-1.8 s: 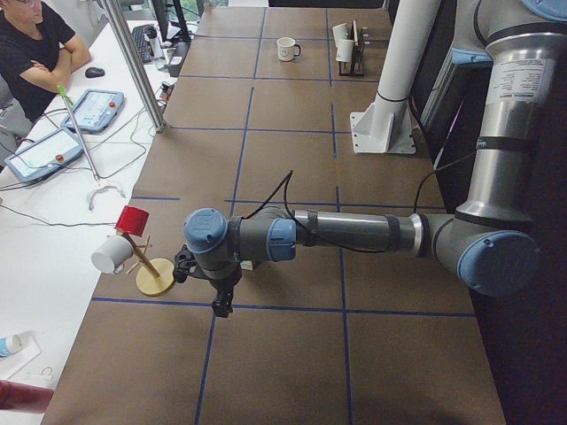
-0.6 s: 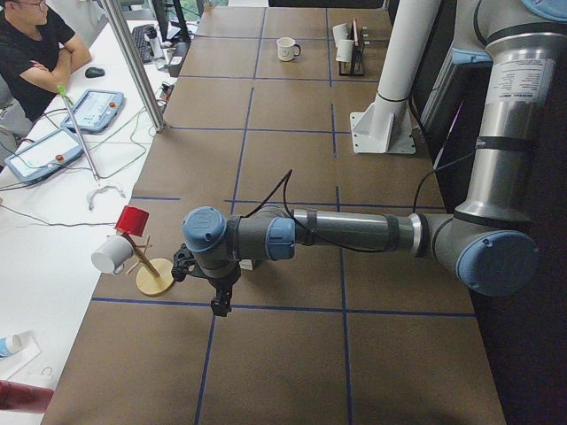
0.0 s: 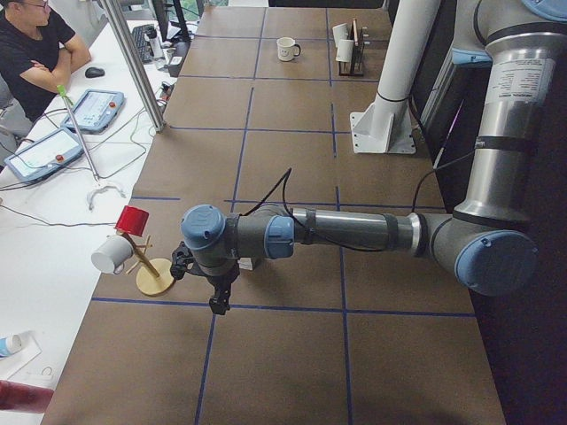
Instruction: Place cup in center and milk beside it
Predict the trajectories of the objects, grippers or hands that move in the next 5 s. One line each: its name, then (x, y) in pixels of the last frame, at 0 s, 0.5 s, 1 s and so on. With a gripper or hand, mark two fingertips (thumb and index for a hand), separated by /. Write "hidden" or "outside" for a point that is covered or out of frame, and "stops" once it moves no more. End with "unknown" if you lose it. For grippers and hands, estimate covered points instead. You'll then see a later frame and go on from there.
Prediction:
white mug with black handle: (288, 50) (288, 50) (288, 50) (288, 50) (288, 50) (288, 50) (288, 50) (284, 45) (278, 38) (268, 58) (264, 85)
robot's left gripper: (227, 308)/(236, 276) (226, 306)/(235, 274) (226, 306)/(235, 274) (226, 306)/(235, 274) (226, 305)/(235, 273) (225, 305)/(235, 273) (225, 305)/(235, 273) (225, 304)/(235, 272) (224, 300)/(234, 269) stops
robot's right gripper: (280, 4)/outside (276, 4)/outside (275, 18)/(277, 12) (278, 32)/(279, 27) (282, 40)/(283, 34) (284, 45)/(285, 38) (285, 49)/(286, 44) (285, 46)/(285, 46) (279, 36)/(279, 36) (272, 54)/(272, 53) (264, 92)/(265, 92)

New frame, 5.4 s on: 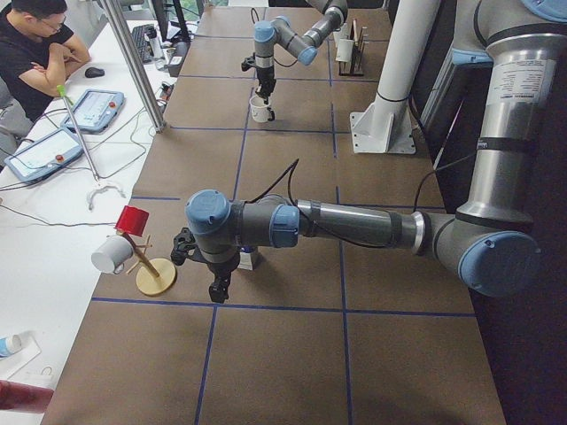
human hand on the right: (63, 47)/(71, 54) (76, 31)/(82, 31) (67, 34)/(74, 37) (56, 40)/(64, 46) outside outside outside outside outside outside outside
robot's left gripper: (225, 297)/(235, 266) (225, 298)/(236, 266) (225, 297)/(235, 266) (225, 297)/(235, 266) (220, 280)/(231, 250) (226, 240)/(235, 212) (234, 229)/(241, 204) (235, 236)/(242, 211) (234, 241)/(241, 216) (238, 244)/(244, 219) (238, 246)/(245, 222)
robot's right gripper: (268, 106)/(269, 105) (271, 109)/(272, 109) (271, 111)/(273, 108) (266, 110)/(275, 102) (260, 99)/(270, 91) (259, 82)/(269, 75) (260, 73)/(269, 66) (260, 70)/(269, 63) (261, 63)/(269, 55) (261, 55)/(269, 46) (261, 48)/(268, 40)

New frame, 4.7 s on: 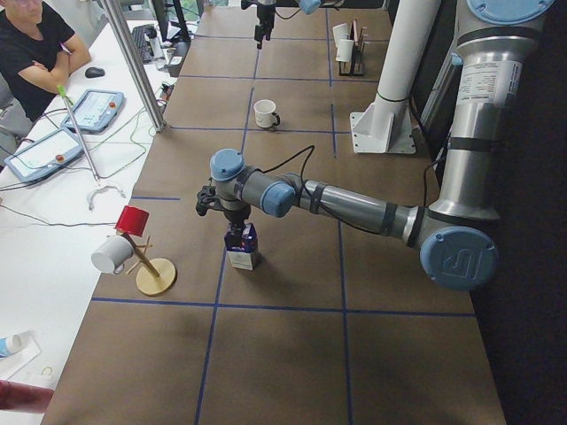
blue and white milk carton: (242, 246) (241, 234) (239, 221) (239, 202) (241, 161) (249, 143) (258, 125) (262, 118) stops
robot's left gripper: (239, 245)/(245, 221) (238, 244)/(243, 223) (237, 230)/(240, 219) (232, 194)/(235, 184) (241, 150)/(241, 141) (257, 124)/(258, 116) (257, 114)/(257, 107) (259, 109)/(259, 102) (261, 110)/(261, 103) (261, 110)/(261, 96) (258, 107)/(257, 92)
robot's right gripper: (261, 51)/(269, 44) (261, 47)/(268, 39) (260, 43)/(267, 35) (263, 33)/(268, 24) (273, 13)/(273, 4) (276, 4)/outside stops

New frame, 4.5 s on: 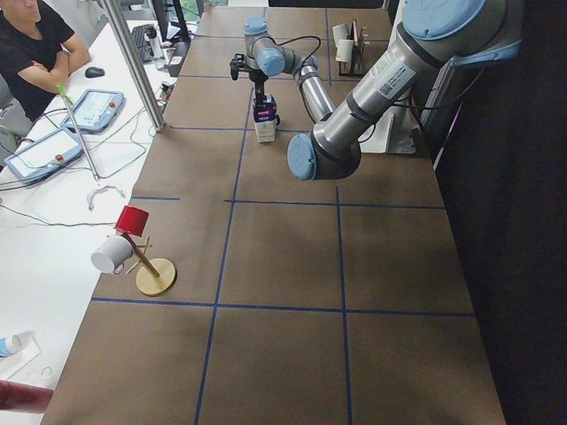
robot's left gripper: (261, 110)/(261, 97) (258, 107)/(258, 92) (248, 127)/(251, 110) (239, 181)/(246, 161) (236, 254)/(246, 227) (236, 316)/(245, 284) (234, 324)/(242, 290) (245, 315)/(250, 281) (250, 321)/(254, 287) stops
robot's right gripper: (277, 5)/outside (277, 5)/outside (277, 4)/outside (279, 3)/outside (288, 4)/outside (292, 7)/(292, 0) stops

